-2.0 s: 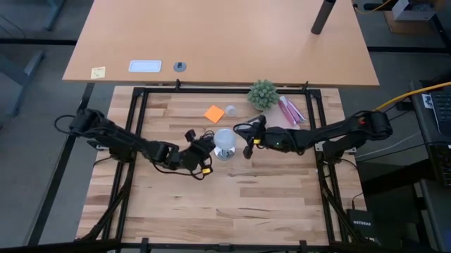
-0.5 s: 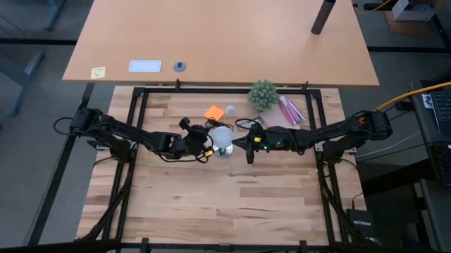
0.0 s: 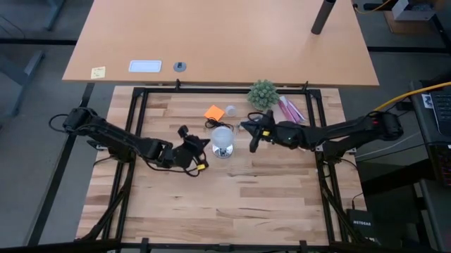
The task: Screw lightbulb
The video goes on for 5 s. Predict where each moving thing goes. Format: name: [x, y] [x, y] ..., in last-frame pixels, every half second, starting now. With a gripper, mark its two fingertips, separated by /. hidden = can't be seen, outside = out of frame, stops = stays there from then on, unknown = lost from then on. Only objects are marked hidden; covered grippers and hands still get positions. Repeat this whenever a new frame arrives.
orange sticky note pad: [214, 114] [214, 114] [218, 110] [221, 107] stops
robot's left gripper: [210, 138]/[210, 138] [213, 148]/[213, 148] [212, 140]/[212, 140] [212, 133]/[212, 133] [211, 137]/[211, 137] [208, 124]/[208, 124] [195, 117]/[195, 117] [180, 113]/[180, 113] stops
robot's right gripper: [242, 124]/[242, 123] [234, 130]/[234, 130] [232, 137]/[232, 137] [231, 144]/[231, 144] [233, 143]/[233, 143] [235, 146]/[235, 146] [258, 133]/[258, 133] [280, 123]/[280, 123] [276, 125]/[276, 125] [268, 130]/[268, 130] [254, 139]/[254, 139]

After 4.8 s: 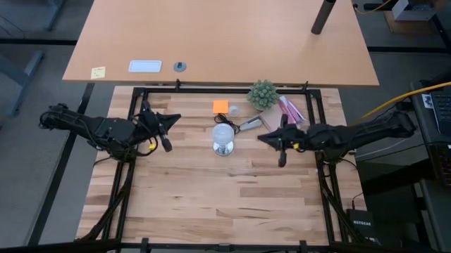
robot's left gripper: [180, 115]/[180, 115] [180, 114]/[180, 114] [187, 114]/[187, 115] [201, 115]/[201, 115] [208, 104]/[208, 104] [216, 101]/[216, 101] [216, 110]/[216, 110] [217, 119]/[217, 119] [217, 125]/[217, 125] [217, 130]/[217, 130] [214, 143]/[214, 143]
robot's right gripper: [259, 136]/[259, 136] [247, 143]/[247, 143] [246, 141]/[246, 141] [243, 145]/[243, 145] [236, 147]/[237, 146] [231, 149]/[231, 149] [231, 146]/[231, 146] [232, 145]/[232, 145] [232, 145]/[232, 145] [233, 140]/[233, 140] [237, 133]/[237, 133]

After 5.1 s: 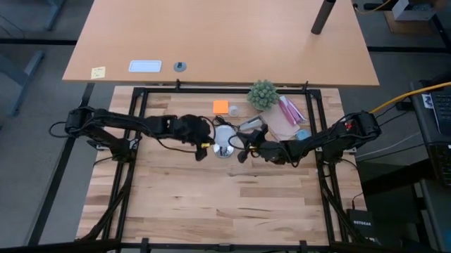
white lightbulb: [225, 136] [224, 136] [224, 136] [225, 136] [227, 137] [228, 138] [228, 138] [228, 138] [233, 141] stops
chrome lamp base: [223, 148] [223, 148] [224, 148] [224, 148] [226, 149] [227, 150] [227, 150] [227, 150] [232, 152] stops
bundled black power cord: [225, 124] [225, 124] [225, 124] [224, 124] [217, 128] [214, 131] [214, 131] [214, 131] [212, 140] stops
robot's left gripper: [215, 144]/[215, 144] [212, 151]/[212, 151] [210, 125]/[210, 125] [216, 129]/[216, 129] [216, 143]/[216, 143] [213, 140]/[213, 140] [214, 119]/[214, 119] [221, 129]/[221, 129] [220, 141]/[220, 141] [218, 137]/[218, 137] [219, 126]/[219, 126]
robot's right gripper: [237, 132]/[237, 132] [238, 132]/[238, 132] [234, 148]/[234, 148] [235, 141]/[235, 140] [236, 131]/[236, 131] [238, 126]/[238, 126] [239, 144]/[239, 144] [239, 144]/[239, 144] [241, 131]/[241, 131] [242, 126]/[242, 126] [239, 148]/[239, 148]

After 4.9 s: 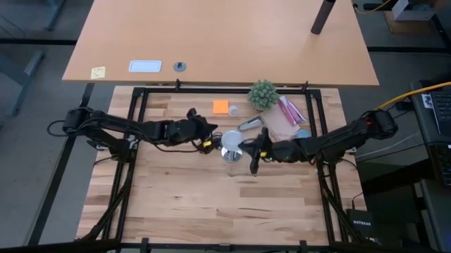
bundled black power cord: [211, 141] [209, 145] [208, 149] [206, 152] [206, 152] [206, 153] [207, 154] [207, 156] [207, 156] [210, 159] [217, 165]
robot's left gripper: [217, 126]/[217, 126] [223, 132]/[223, 132] [224, 145]/[224, 145] [224, 137]/[224, 137] [220, 122]/[220, 122] [220, 131]/[220, 131] [221, 143]/[221, 143] [222, 136]/[222, 136] [222, 124]/[222, 124] [224, 131]/[224, 131] [222, 136]/[222, 136]
robot's right gripper: [239, 144]/[239, 144] [241, 147]/[241, 146] [242, 138]/[242, 137] [244, 130]/[244, 130] [243, 143]/[243, 143] [240, 144]/[240, 144] [242, 134]/[242, 134] [244, 124]/[244, 124] [242, 143]/[242, 143] [239, 143]/[239, 143] [242, 135]/[242, 135]

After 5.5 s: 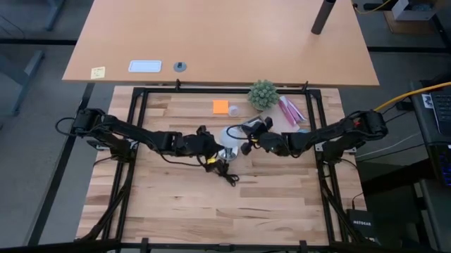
chrome lamp base: [228, 151] [228, 150] [229, 148] [230, 148] [231, 147] [229, 146] [228, 146] [229, 146] [230, 145] [232, 143] [232, 143]
bundled black power cord: [225, 172] [225, 171] [226, 170] [231, 168] [236, 166] [239, 165] [240, 165] [240, 165] [242, 161] [253, 142] [254, 139]
robot's left gripper: [224, 147]/[224, 147] [223, 147]/[223, 147] [220, 132]/[220, 132] [221, 127]/[221, 127] [221, 136]/[221, 136] [223, 145]/[223, 145] [221, 130]/[221, 130] [219, 122]/[219, 122] [221, 130]/[221, 130] [222, 137]/[222, 137] [223, 132]/[223, 132]
robot's right gripper: [242, 127]/[242, 126] [240, 121]/[241, 121] [239, 141]/[240, 141] [237, 148]/[237, 148] [241, 140]/[241, 140] [240, 130]/[240, 130] [247, 123]/[247, 123] [240, 144]/[240, 144] [241, 136]/[241, 136] [240, 127]/[240, 127] [243, 121]/[243, 121]

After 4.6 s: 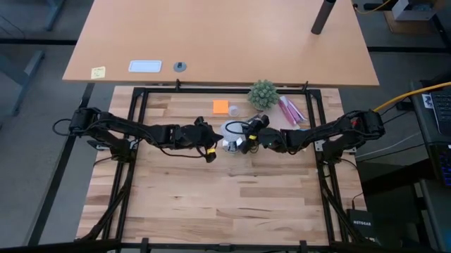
robot's left gripper: [223, 137]/[223, 137] [222, 128]/[222, 128] [222, 117]/[222, 117] [225, 126]/[225, 126] [226, 135]/[226, 136] [229, 129]/[229, 129] [222, 117]/[222, 117] [224, 122]/[224, 122] [224, 130]/[224, 130] [228, 138]/[228, 138] [226, 125]/[226, 125]
robot's right gripper: [239, 127]/[239, 127] [245, 120]/[245, 120] [241, 139]/[241, 139] [241, 136]/[241, 136] [242, 128]/[242, 128] [244, 122]/[244, 121] [246, 134]/[246, 133] [241, 139]/[241, 139] [243, 133]/[243, 133] [243, 125]/[243, 125] [246, 122]/[246, 122]

